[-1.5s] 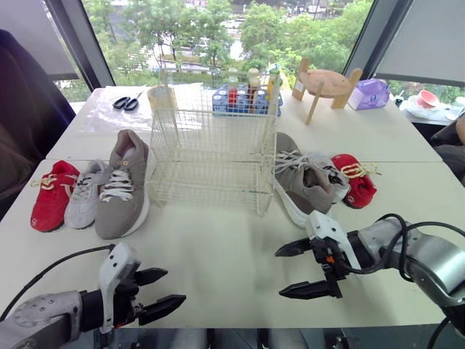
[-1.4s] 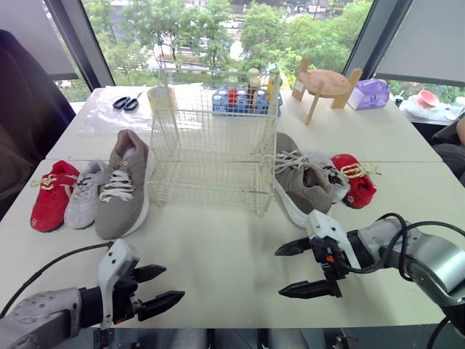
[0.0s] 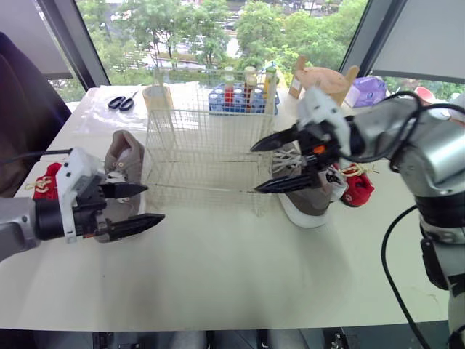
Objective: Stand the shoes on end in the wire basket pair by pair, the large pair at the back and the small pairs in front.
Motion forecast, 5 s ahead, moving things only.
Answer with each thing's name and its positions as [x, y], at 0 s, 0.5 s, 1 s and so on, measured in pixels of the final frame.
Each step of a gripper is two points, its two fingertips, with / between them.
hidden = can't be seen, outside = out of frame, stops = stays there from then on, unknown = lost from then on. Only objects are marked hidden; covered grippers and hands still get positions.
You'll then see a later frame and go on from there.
white wire basket: [213, 145] [208, 143] [202, 141] [197, 140] [199, 142] stops
large grey sneaker: [299, 181] [299, 181] [299, 181] [299, 181] [299, 181] [299, 181] [298, 181] [292, 182] [299, 133] [320, 31] [237, 59]
left gripper: [148, 188]/[165, 216] [158, 184]/[176, 212] [169, 181]/[187, 209] [179, 178]/[198, 205] [182, 180]/[202, 207] [203, 193]/[222, 220] [239, 218]/[260, 245] [232, 232]/[252, 260] [210, 173]/[225, 192] [148, 41]/[153, 35] [131, 17]/[128, 8]
right gripper: [251, 150]/[254, 189] [246, 160]/[248, 188] [241, 170]/[241, 187] [237, 180]/[235, 186] [241, 154]/[237, 170] [265, 126]/[254, 148] [320, 170]/[294, 177] [317, 185]/[298, 190] [323, 128]/[312, 130] [370, 6]/[360, 13] [307, 26]/[301, 45]

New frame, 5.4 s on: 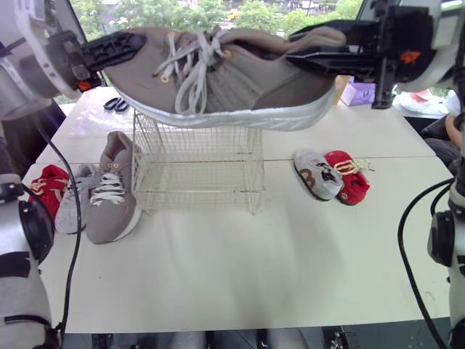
large grey sneaker: [227, 79] [227, 42] [225, 33] [225, 27] [235, 35] [253, 48] [255, 45] [249, 43] [241, 50] [229, 70] [217, 89]
left gripper: [139, 49]/[146, 39] [134, 32]/[137, 18] [143, 41]/[143, 27] [151, 49]/[149, 36] [155, 58]/[154, 46] [167, 70]/[169, 60] [168, 80]/[177, 75] [170, 132]/[191, 139] [157, 157]/[186, 168] [123, 139]/[155, 144] [89, 122]/[123, 120]
right gripper: [289, 38]/[286, 57] [320, 0]/[296, 34] [288, 22]/[288, 18] [262, 42]/[277, 8] [256, 50]/[263, 18] [255, 52]/[258, 30] [255, 52]/[255, 38] [254, 34]/[247, 41] [261, 23]/[250, 45] [282, 22]/[270, 49] [302, 21]/[289, 53]

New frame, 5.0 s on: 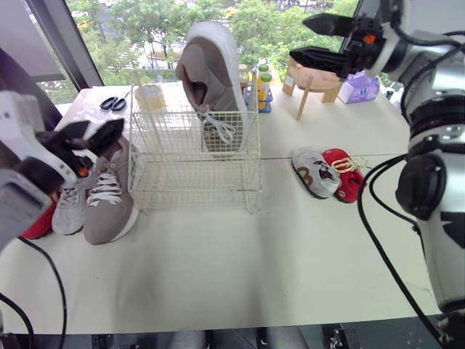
large grey sneaker: [217, 89] [217, 89] [217, 89] [218, 89] [220, 89] [222, 89] [224, 89] [225, 91] stops
large grey sneaker: [118, 188] [118, 188] [117, 187] [117, 170] [134, 121] [151, 73] [163, 50] [168, 68] [173, 85] [174, 92] [174, 92]
left gripper: [89, 122]/[123, 120] [108, 150]/[117, 143] [116, 155]/[126, 149] [115, 142]/[124, 134] [125, 91]/[136, 87] [135, 40]/[149, 41] [146, 29]/[163, 34] [158, 79]/[181, 87] [170, 128]/[199, 139] [198, 175]/[225, 194] [214, 192]/[238, 215]
right gripper: [302, 21]/[289, 53] [230, 143]/[233, 190] [225, 136]/[219, 183] [229, 130]/[220, 175] [232, 120]/[223, 163] [236, 109]/[225, 151] [256, 108]/[241, 142] [299, 120]/[277, 140] [343, 131]/[313, 138] [353, 158]/[322, 160] [338, 177]/[311, 183]

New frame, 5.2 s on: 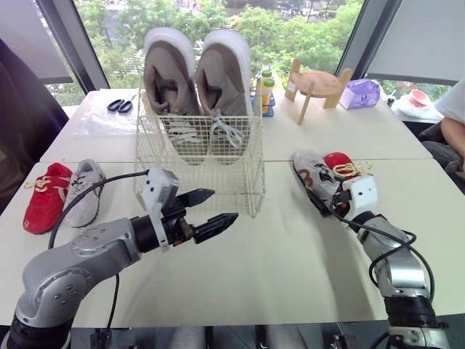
small white sneaker: [320, 175] [315, 173] [295, 130] [272, 77] [248, 24] [217, 8] [184, 2] [184, 17] [193, 29] [212, 49] [241, 81]
left gripper: [215, 191]/[238, 214] [214, 188]/[238, 210] [205, 138]/[223, 153] [194, 76]/[204, 83] [182, 15]/[185, 14] [161, 2]/[159, 0] [137, 1]/[131, 0] [149, 18]/[148, 9] [167, 30]/[170, 15] [169, 75]/[179, 66] [168, 152]/[190, 151]
right gripper: [331, 180]/[306, 188] [327, 180]/[313, 182] [316, 132]/[305, 134] [303, 72]/[293, 74] [290, 12]/[282, 15] [293, 7]/[294, 2] [299, 15]/[311, 1] [269, 12]/[281, 0] [248, 7]/[254, 0] [259, 18]/[259, 21] [277, 36]/[270, 55]

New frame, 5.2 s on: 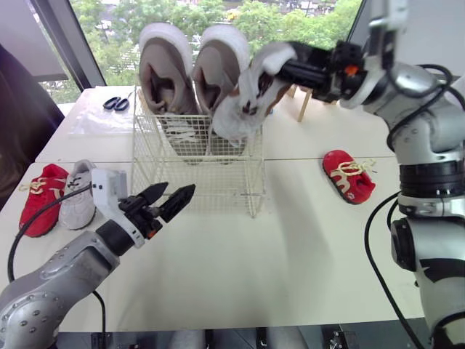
small white sneaker: [253, 93] [243, 138] [240, 148] [240, 148] [240, 148] [240, 148] [240, 148] [243, 148] stops
small white sneaker: [82, 194] [82, 194] [82, 194] [82, 194] [82, 194] [83, 185] [91, 163] [122, 114] [151, 77] [163, 135] [163, 139]
left gripper: [168, 183]/[195, 185] [149, 184]/[182, 195] [154, 174]/[183, 182] [63, 155]/[95, 145] [76, 163]/[108, 161] [83, 159]/[108, 158] [90, 139]/[106, 133] [113, 88]/[129, 80] [138, 53]/[155, 44] [160, 125]/[175, 119] [158, 137]/[185, 145]
right gripper: [283, 44]/[275, 68] [249, 103]/[252, 122] [256, 82]/[252, 127] [260, 115]/[268, 163] [242, 142]/[246, 188] [236, 150]/[236, 194] [240, 145]/[236, 186] [250, 133]/[245, 168] [258, 123]/[251, 153] [262, 126]/[254, 156] [263, 132]/[254, 161]

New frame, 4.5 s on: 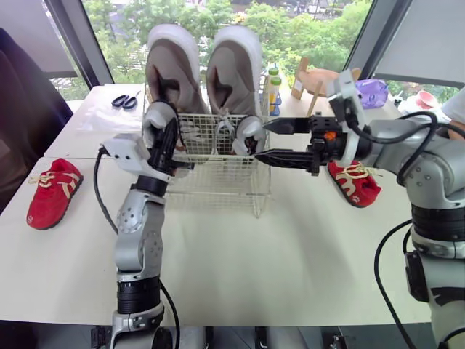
small red sneaker: [351, 178] [351, 178] [351, 178] [351, 178] [351, 178] [349, 177] [373, 69] [305, 64] [250, 62] [228, 42] [200, 9]
left gripper: [160, 125]/[175, 119] [158, 137]/[185, 145] [180, 171]/[206, 186] [204, 191]/[229, 209] [219, 197]/[246, 214] [199, 182]/[227, 196] [171, 120]/[187, 121] [177, 78]/[191, 77] [186, 52]/[198, 50] [181, 44]/[189, 38] [166, 15]/[166, 1]
right gripper: [262, 126]/[254, 156] [263, 132]/[254, 161] [339, 112]/[318, 120] [373, 135]/[346, 136] [374, 178]/[347, 180] [361, 180]/[344, 182] [378, 76]/[366, 80] [326, 52]/[318, 77] [284, 35]/[279, 78] [286, 38]/[287, 52] [289, 35]/[300, 10]

